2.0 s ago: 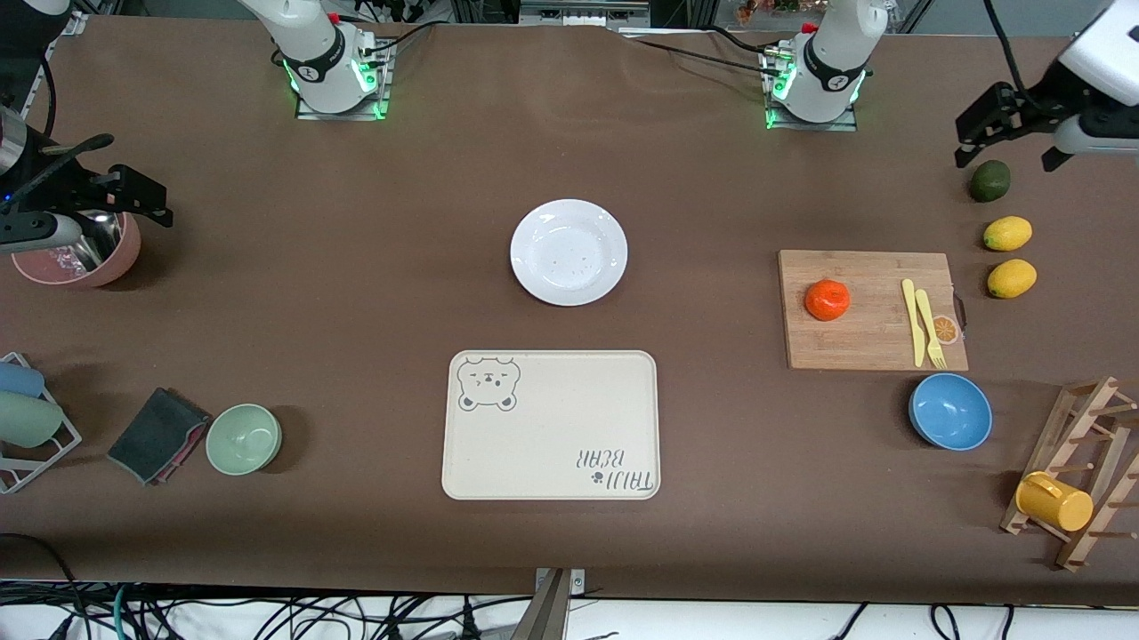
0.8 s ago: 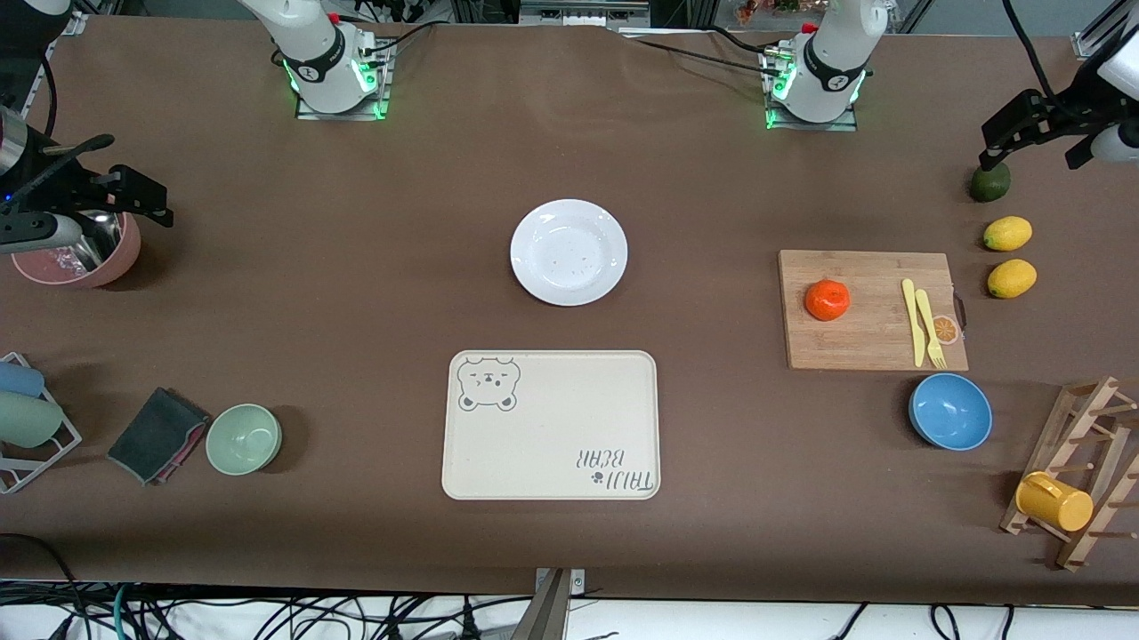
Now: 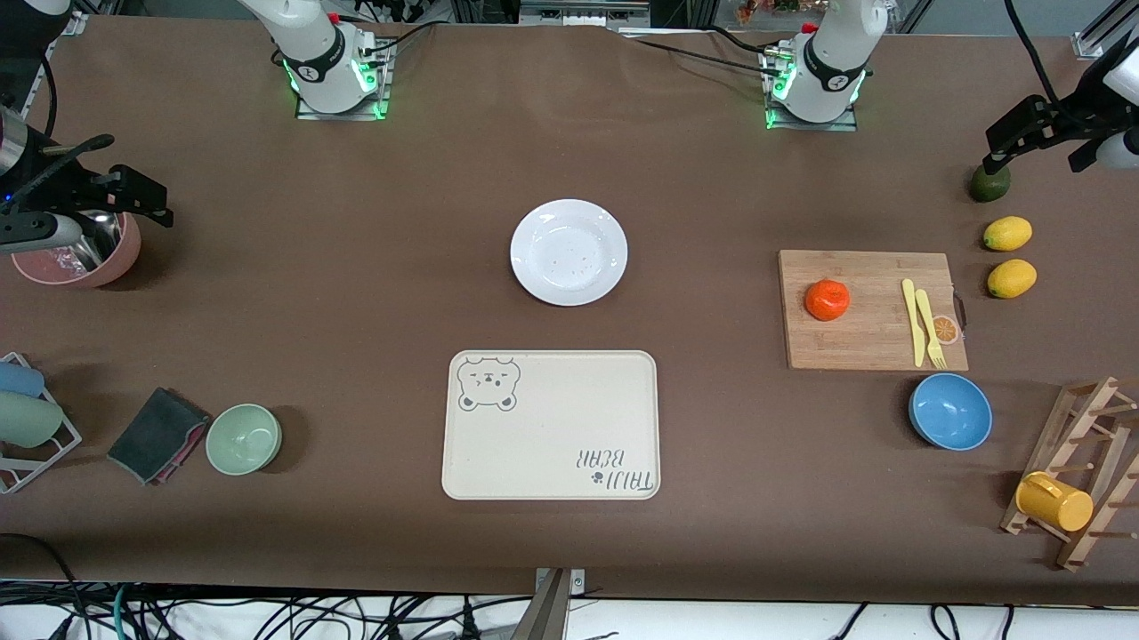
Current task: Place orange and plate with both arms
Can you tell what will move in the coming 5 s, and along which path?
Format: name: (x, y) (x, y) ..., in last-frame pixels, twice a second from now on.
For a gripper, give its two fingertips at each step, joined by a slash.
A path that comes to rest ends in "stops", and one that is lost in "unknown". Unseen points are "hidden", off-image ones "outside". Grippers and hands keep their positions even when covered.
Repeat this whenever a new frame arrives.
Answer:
robot's left gripper: (989, 167)/(1069, 164) (985, 166)/(1065, 164) (985, 166)/(1065, 164) (985, 166)/(1064, 164) (985, 166)/(1065, 164) (961, 183)/(1038, 184) (930, 243)/(999, 244) (886, 268)/(946, 270) (855, 280)/(909, 282) (830, 297)/(879, 296) (810, 303)/(856, 301)

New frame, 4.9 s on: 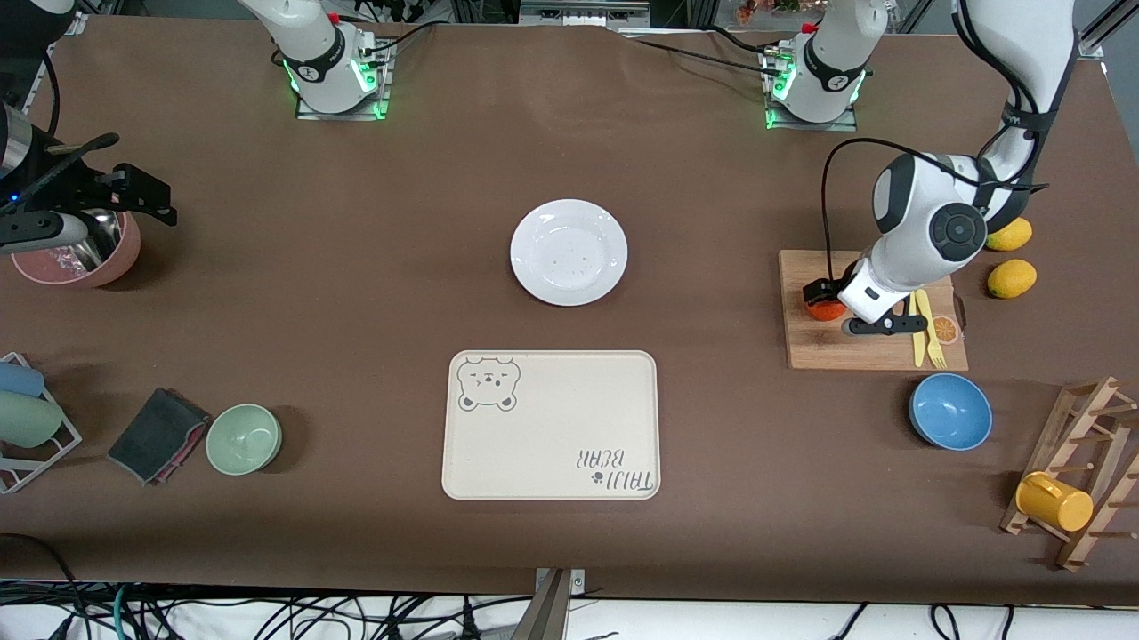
orange: (828, 300) (830, 298) (803, 288) (721, 264) (634, 232) (595, 239) (573, 246) stops
robot's left gripper: (812, 301)/(858, 299) (807, 306)/(848, 304) (814, 299)/(850, 298) (715, 271)/(752, 277) (618, 229)/(654, 232) (561, 228)/(596, 227) (561, 253)/(594, 250) (556, 258)/(599, 254) (640, 273)/(690, 264) (789, 233)/(848, 232) (906, 192)/(972, 194)
robot's right gripper: (101, 228)/(171, 219) (101, 228)/(171, 219) (101, 228)/(171, 219) (101, 228)/(171, 219) (102, 227)/(171, 218) (102, 227)/(171, 218) (103, 226)/(173, 217) (127, 228)/(192, 218) (190, 231)/(246, 217) (325, 255)/(360, 245) (429, 250)/(458, 237)

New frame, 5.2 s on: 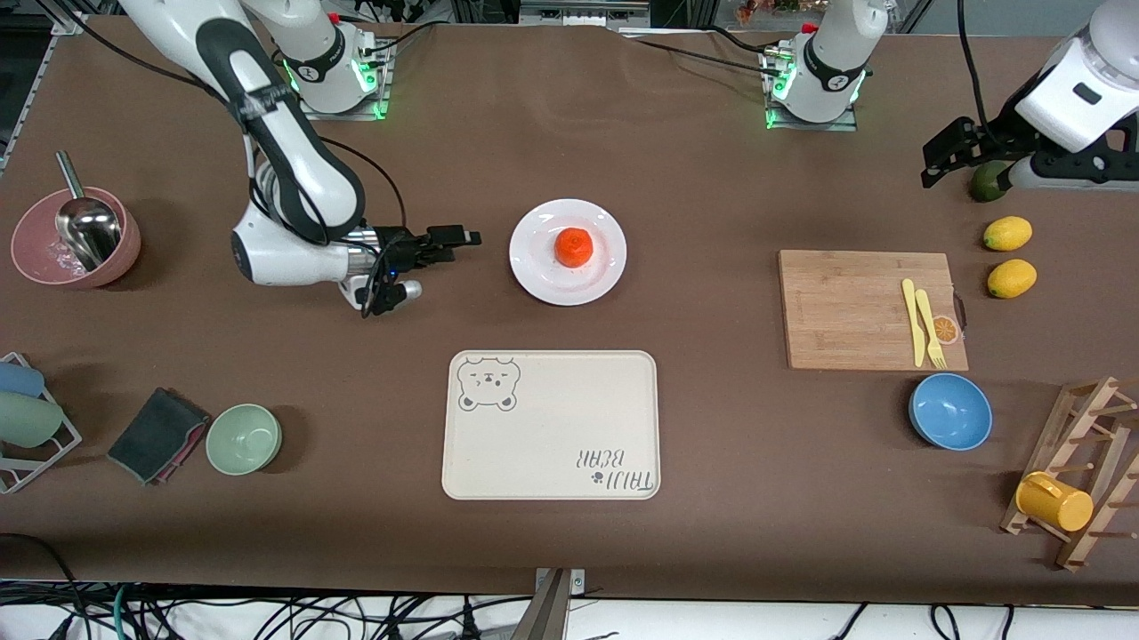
orange: (573, 247) (573, 247) (573, 247) (573, 247) (573, 245) (576, 250) (573, 292) (558, 354) (564, 387) (562, 398) (561, 398)
white plate: (569, 252) (569, 252) (569, 252) (569, 252) (570, 252) (573, 260) (566, 302) (549, 363) (555, 395) (553, 407) (552, 407)
robot's left gripper: (927, 181)/(996, 183) (928, 197)/(1000, 200) (927, 197)/(999, 200) (951, 196)/(1025, 197) stops
robot's right gripper: (452, 254)/(477, 239) (493, 267)/(508, 249) (513, 264)/(526, 248) (521, 262)/(528, 252) (528, 258)/(529, 256) (528, 259)/(529, 259) (527, 301)/(528, 301) (501, 354)/(501, 353) (506, 392)/(507, 392) (509, 397)/(510, 397) (487, 401)/(505, 394)

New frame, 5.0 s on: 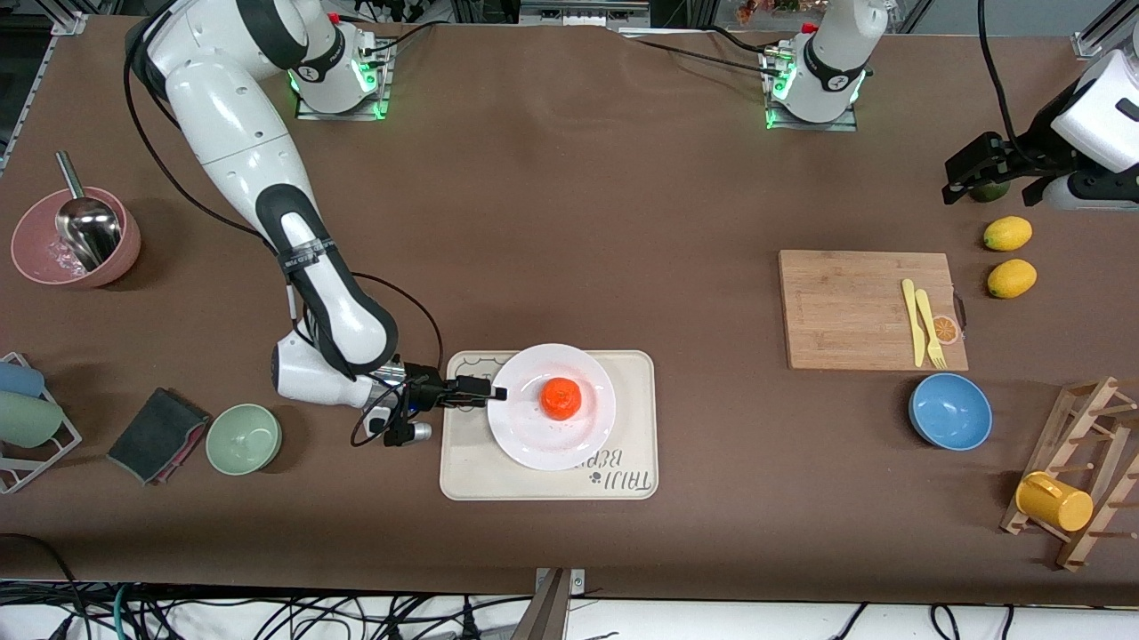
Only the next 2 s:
robot's right gripper: (485, 401)/(505, 394) (446, 403)/(482, 394) (351, 400)/(401, 384) (222, 347)/(287, 334) (149, 242)/(218, 235)

